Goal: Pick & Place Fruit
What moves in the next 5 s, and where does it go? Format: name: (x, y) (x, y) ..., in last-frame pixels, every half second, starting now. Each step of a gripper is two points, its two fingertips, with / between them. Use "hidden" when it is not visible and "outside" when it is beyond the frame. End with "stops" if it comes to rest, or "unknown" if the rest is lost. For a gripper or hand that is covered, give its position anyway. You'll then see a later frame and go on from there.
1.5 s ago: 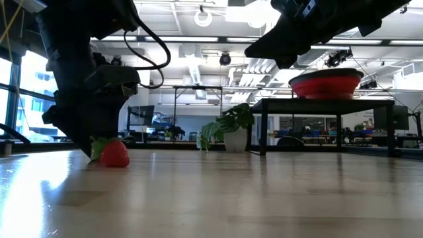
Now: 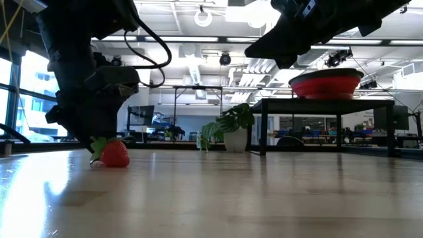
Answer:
robot's left gripper: (102, 155)/(111, 153) (160, 106)/(166, 100) (214, 29)/(218, 22) (222, 9)/outside (223, 7)/outside (223, 7)/outside (223, 8)/outside (223, 9)/(224, 1) stops
robot's right gripper: (245, 53)/(245, 53) (244, 52)/(244, 52) (243, 50)/(243, 50) (233, 23)/(233, 24) outside/(232, 16) (221, 7)/(223, 24) outside/(216, 14) (214, 2)/(214, 13) (214, 6)/(214, 10) stops

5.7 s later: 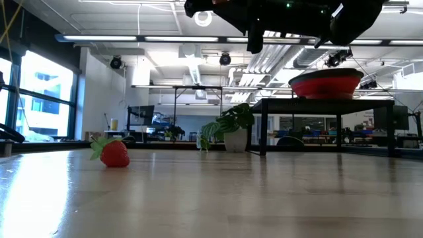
small round red fruit: (219, 0) (220, 7) (220, 13) (225, 19) (259, 20) (299, 32) (322, 54) (323, 68) hidden hidden hidden
robot's left gripper: (225, 9)/outside (226, 8)/outside outside outside (167, 17)/(166, 4) stops
robot's right gripper: (214, 6)/(214, 6) (213, 12)/(213, 12) (214, 21)/(214, 21) (217, 27)/(217, 27) (249, 28)/(249, 28) (303, 34)/(303, 34) (326, 61)/(326, 61) (326, 74)/(327, 74) (317, 67)/(329, 66) (282, 50)/(287, 53) (273, 37)/(274, 39)

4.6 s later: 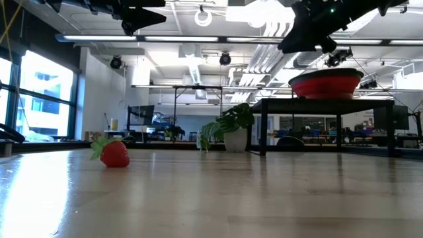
robot's left gripper: (167, 19)/(166, 5) (166, 20)/(166, 6) (166, 33)/(165, 19) (150, 58)/(147, 46) (139, 81)/(135, 71) (125, 102)/(112, 90) (103, 124)/(87, 116) (101, 131)/(85, 124) (101, 150)/(84, 148) (98, 149)/(87, 148) (96, 149)/(90, 149)
robot's right gripper: (278, 48)/(283, 51) (273, 35)/(273, 36) (274, 29)/(274, 29) (277, 27)/(277, 27) (278, 27)/(278, 27) (283, 35)/(283, 35) (283, 36)/(283, 36) stops

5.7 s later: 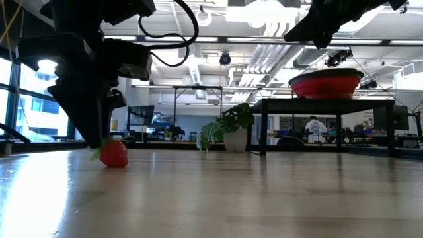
red strawberry with green leaves: (112, 153) (111, 153) (110, 153) (110, 152) (154, 125) (196, 73) (237, 15) hidden hidden hidden hidden
robot's left gripper: (101, 148)/(96, 147) (99, 148)/(94, 146) (98, 148)/(93, 147) (96, 147)/(96, 147) (136, 127)/(136, 127) (204, 68)/(204, 68) (232, 24)/(232, 24) outside outside outside outside
robot's right gripper: (284, 38)/(284, 38) (284, 39)/(284, 39) (284, 39)/(284, 39) (284, 39)/(284, 39) (285, 37)/(285, 37) (294, 41)/(294, 41) (289, 34)/(289, 34) outside outside outside outside

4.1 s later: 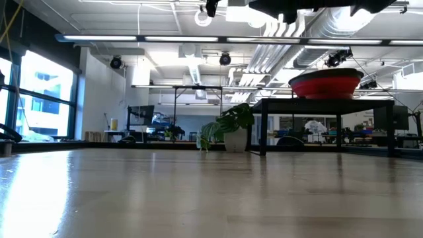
robot's right gripper: outside/(249, 2) outside outside outside outside outside outside outside outside outside outside

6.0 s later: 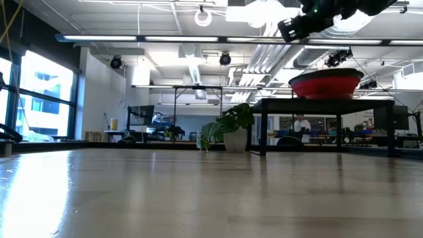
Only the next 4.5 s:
robot's left gripper: outside outside outside outside outside outside (211, 0)/outside (187, 7)/(187, 7) (168, 9)/(168, 9) outside
robot's right gripper: (296, 34)/(305, 30) (301, 54)/(309, 51) (304, 61)/(317, 56) (284, 57)/(296, 54) (263, 46)/(264, 46) (255, 36)/(255, 36) stops

